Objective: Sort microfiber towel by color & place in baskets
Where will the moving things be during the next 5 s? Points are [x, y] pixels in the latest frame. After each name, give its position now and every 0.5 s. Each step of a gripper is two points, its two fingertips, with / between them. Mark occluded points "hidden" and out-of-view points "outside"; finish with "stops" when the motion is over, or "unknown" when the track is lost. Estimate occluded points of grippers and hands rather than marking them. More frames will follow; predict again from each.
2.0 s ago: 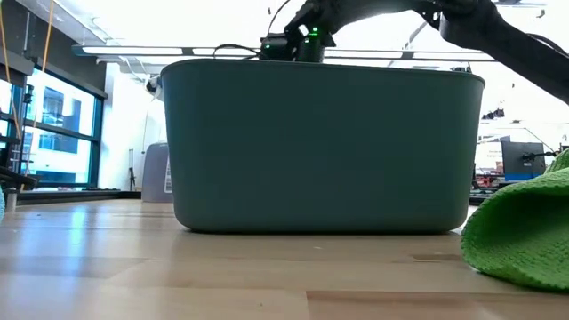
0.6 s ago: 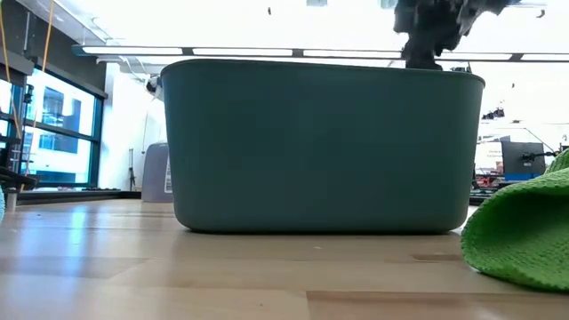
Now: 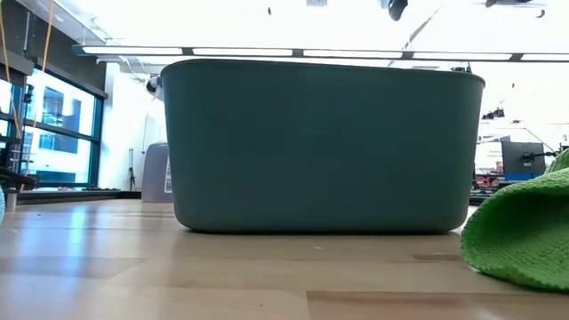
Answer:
green microfiber towel: [526, 228] [526, 228] [526, 228] [526, 228] [526, 228] [526, 228] [526, 228] [528, 227] [525, 218] [474, 68] [307, 25]

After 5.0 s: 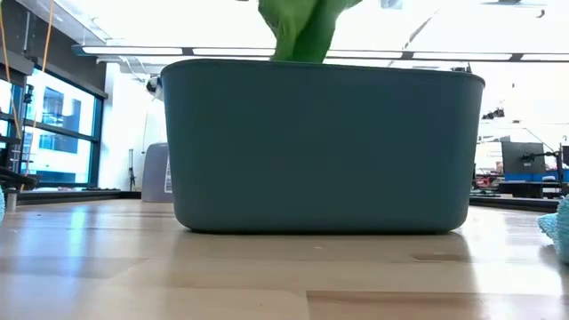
green microfiber towel: [307, 25] [309, 30] [311, 36] [333, 24] [327, 21] [328, 41] [330, 77] [334, 113] [335, 129] hidden hidden
robot's right gripper: outside outside outside outside outside outside [322, 36]/[322, 36] [309, 61]/[309, 61] [301, 114]/[301, 114] [289, 188]/[289, 188] [274, 189]/[289, 194]

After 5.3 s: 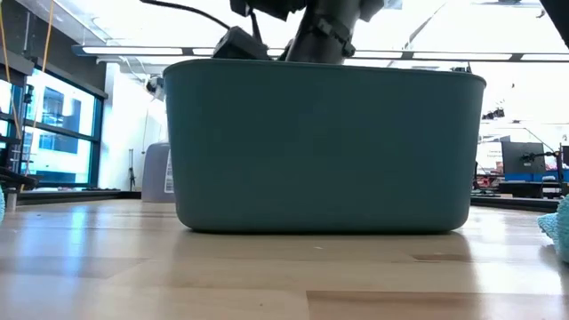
robot's left gripper: outside outside outside outside outside outside [119, 9]/outside outside outside outside outside
robot's right gripper: [261, 164]/[293, 178] [286, 77]/[310, 99] [374, 40]/[387, 54] [414, 39]/[421, 57] outside outside outside outside outside outside outside

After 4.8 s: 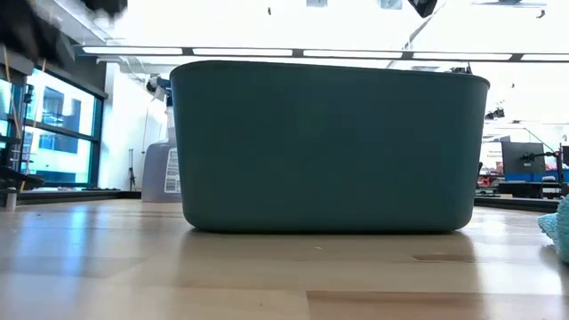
light blue microfiber towel: hidden [120, 58] [174, 51] [259, 40] [308, 41] [290, 50] [283, 59] [283, 93] hidden hidden hidden
robot's left gripper: outside outside outside outside outside outside outside outside [278, 85]/[278, 85] [278, 119]/[278, 119] [266, 172]/[266, 172]

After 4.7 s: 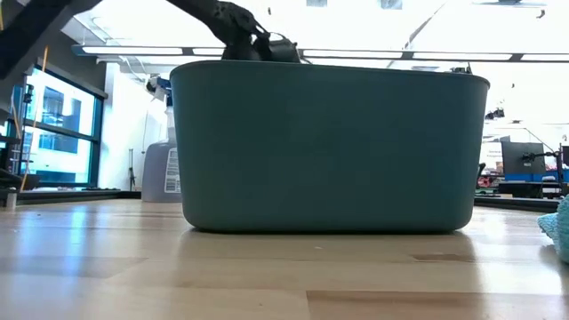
robot's left gripper: [282, 138]/[282, 138] [261, 184]/[261, 184] [266, 187]/[266, 187] [261, 175]/[261, 171] [264, 139]/[265, 133] [260, 101]/[267, 93] outside outside outside stops

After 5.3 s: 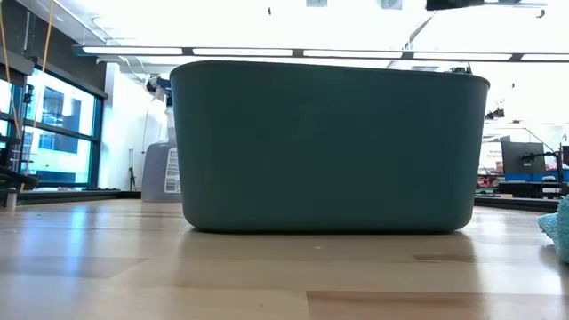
light blue microfiber towel: [559, 228] [559, 229] [558, 230] [559, 224] [542, 69] [417, 27] [267, 23] [254, 19] [258, 7] [295, 3] [313, 2]

